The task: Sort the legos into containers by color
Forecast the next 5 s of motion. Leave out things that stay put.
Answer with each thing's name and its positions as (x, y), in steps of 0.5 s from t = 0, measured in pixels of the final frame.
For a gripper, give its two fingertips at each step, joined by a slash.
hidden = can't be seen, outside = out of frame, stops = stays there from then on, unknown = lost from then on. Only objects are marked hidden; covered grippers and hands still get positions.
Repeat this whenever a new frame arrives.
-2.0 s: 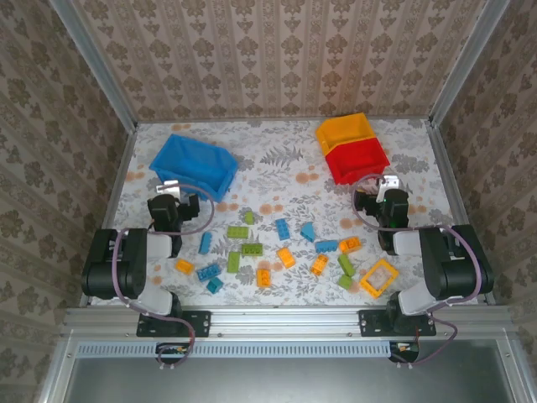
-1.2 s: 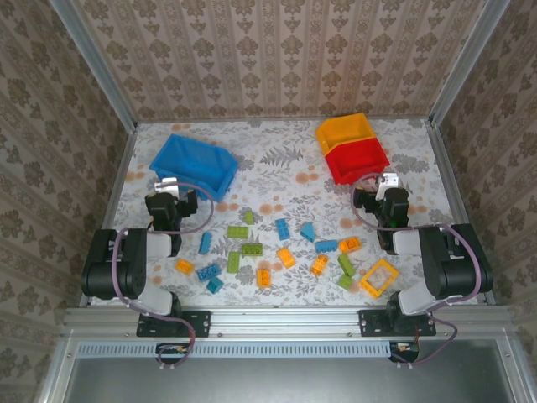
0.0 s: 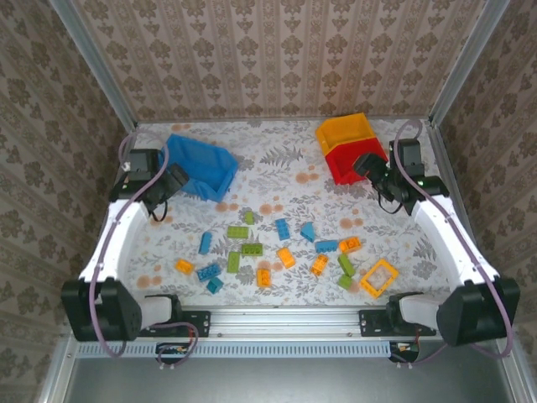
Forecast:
blue bin: (195, 166) (195, 166) (195, 166) (195, 166) (203, 169) (220, 171) (236, 170) stops
yellow bin: (345, 134) (345, 134) (345, 134) (330, 148) (317, 162) (301, 172) (282, 180) stops
red bin: (357, 160) (357, 160) (357, 161) (353, 168) (349, 174) (337, 177) (320, 181) stops
robot's left gripper: (156, 196)/(178, 177) (172, 191)/(189, 174) (174, 191)/(190, 175) (175, 187)/(191, 172) (185, 180)/(190, 177) (205, 173)/(208, 172) (215, 171)/(217, 170) (213, 173)/(220, 172) (203, 166)/(217, 163) (181, 217)/(198, 211) (174, 274)/(191, 254)
robot's right gripper: (359, 166)/(378, 182) (360, 168)/(371, 183) (358, 169)/(365, 178) (367, 178)/(370, 180) (368, 178)/(371, 179) (345, 180)/(348, 181) (333, 181)/(336, 181) (328, 178)/(337, 179) (337, 167)/(352, 170) (313, 195)/(330, 194) (256, 260)/(270, 244)

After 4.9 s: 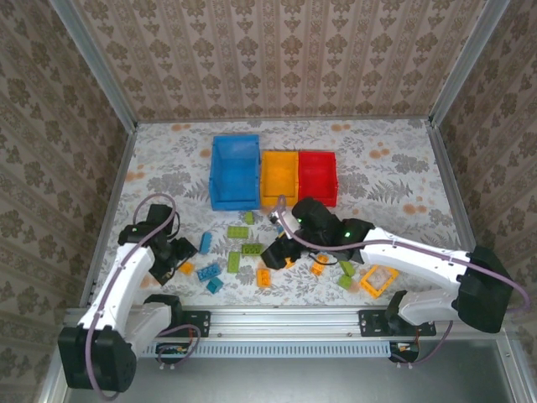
small orange brick: (185, 266) (185, 266) (183, 252) (218, 206) (235, 189) (240, 192) (244, 195) stops
robot's left gripper: (170, 275)/(189, 257) (179, 275)/(191, 259) (181, 254)/(187, 247) (222, 187)/(230, 184) (232, 194)/(245, 192) (228, 191)/(244, 188) (225, 185)/(242, 182) (238, 225)/(256, 227) (242, 224)/(259, 226) stops
robot's right gripper: (262, 255)/(277, 241) (248, 257)/(261, 241) (249, 250)/(263, 234) (272, 201)/(292, 194) (287, 200)/(307, 196) (310, 202)/(332, 202) (324, 208)/(343, 212) (299, 224)/(326, 226) (297, 230)/(319, 232) (299, 235)/(317, 235) (303, 236)/(315, 234)

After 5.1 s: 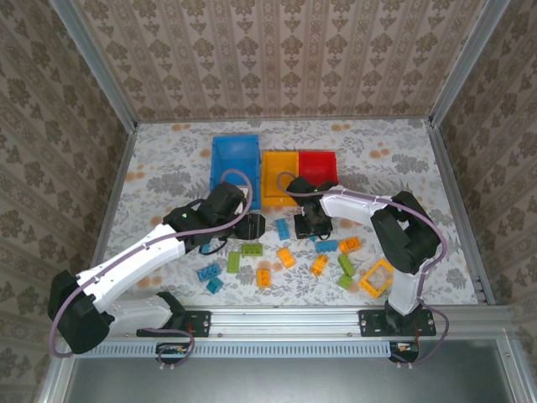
blue sloped brick: (311, 232) hidden hidden (311, 183) stops
small green brick: (249, 217) hidden (249, 217) (249, 217) hidden hidden hidden hidden hidden (284, 190) (284, 190)
robot's left gripper: (244, 223)/(261, 225) (249, 219)/(266, 221) (261, 205)/(278, 209) (259, 208)/(277, 212) (237, 224)/(254, 223) (239, 220)/(255, 220) (245, 220)/(251, 220) (255, 202)/(262, 203) (280, 189)/(286, 189) (275, 191)/(288, 192) (319, 204)/(332, 210)
robot's right gripper: (303, 236)/(314, 234) (312, 219)/(324, 218) (312, 191)/(322, 191) (308, 187)/(324, 188) (285, 215)/(305, 210) (286, 218)/(305, 214) (286, 218)/(305, 214) (299, 204)/(318, 202) (316, 194)/(335, 195) (319, 200)/(338, 201) (356, 201)/(375, 206)

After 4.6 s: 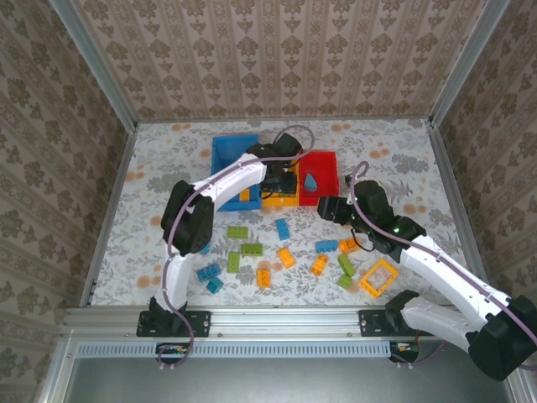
orange window frame piece: (378, 278) (378, 278) (378, 278) (378, 277) (376, 273) (331, 214) (265, 163) (239, 155) (240, 158) (243, 163) (246, 167)
robot's left gripper: (275, 189)/(289, 190) (334, 223)/(346, 231) (369, 258)/(379, 271) (367, 266)/(375, 276) (371, 268)/(373, 270) (342, 211)/(344, 213) (238, 157)/(240, 158) (230, 154)/(232, 154) (232, 160)/(233, 160) (235, 165)/(241, 165) (229, 157)/(243, 155)
robot's right gripper: (322, 202)/(340, 204) (372, 202)/(393, 209) (410, 204)/(436, 217) (411, 205)/(436, 218) (408, 208)/(431, 219) (388, 193)/(411, 199) (284, 192)/(303, 188) (255, 180)/(273, 176) (255, 181)/(273, 177) (261, 187)/(279, 184) (290, 199)/(308, 195)

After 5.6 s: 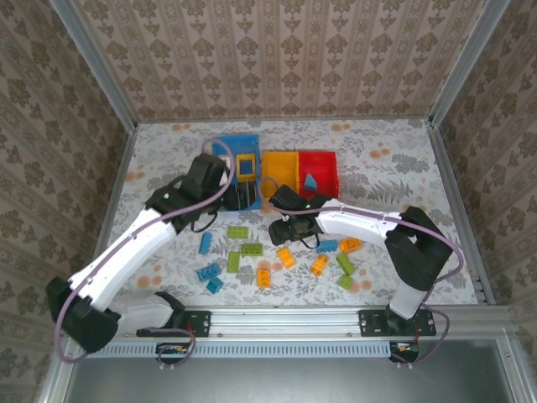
long green brick: (237, 232) (237, 232) (237, 232) (237, 232) hidden hidden (237, 232) (241, 228) (260, 210) (278, 191) hidden
robot's left gripper: (231, 193)/(250, 192) (236, 216)/(254, 217) (245, 217)/(263, 219) (263, 205)/(281, 208) (251, 213)/(270, 217) (211, 239)/(231, 229) (230, 237)/(240, 219) (236, 240)/(242, 225) (237, 236)/(241, 230) (267, 190)/(275, 188) (278, 174)/(285, 174)
robot's right gripper: (277, 237)/(295, 231) (278, 235)/(291, 231) (295, 213)/(304, 212) (317, 185)/(326, 186) (312, 183)/(328, 184) (280, 218)/(298, 210) (273, 231)/(289, 218) (273, 230)/(289, 218) (276, 225)/(293, 213) (304, 189)/(323, 187) (311, 188)/(329, 190)

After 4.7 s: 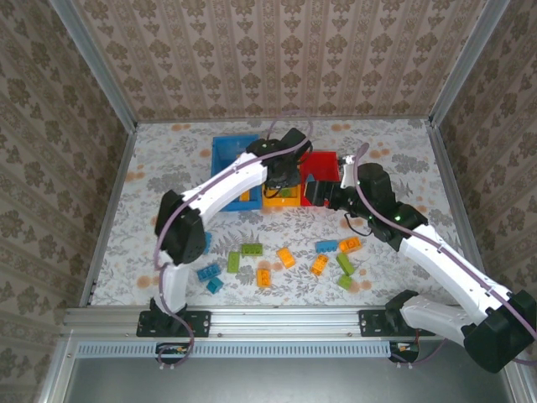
long blue brick: (326, 246) (326, 246) (326, 246) (326, 246) hidden (326, 246) (326, 246) (330, 242) (337, 236) (333, 217) (326, 196)
robot's left gripper: (279, 182)/(287, 181) (277, 173)/(285, 172) (284, 174)/(293, 173) (281, 177)/(293, 176) (271, 169)/(287, 167) (236, 206)/(252, 203) (236, 205)/(252, 203) (237, 205)/(253, 202) (249, 209)/(265, 207) (261, 218)/(275, 217) (266, 202)/(281, 203)
robot's right gripper: (307, 186)/(326, 186) (310, 188)/(329, 190) (309, 189)/(328, 191) (309, 190)/(328, 192) (308, 234)/(330, 224) (308, 250)/(328, 235) (316, 253)/(334, 235) (325, 242)/(339, 231) (328, 235)/(343, 227) (332, 233)/(338, 230) (319, 175)/(325, 174)

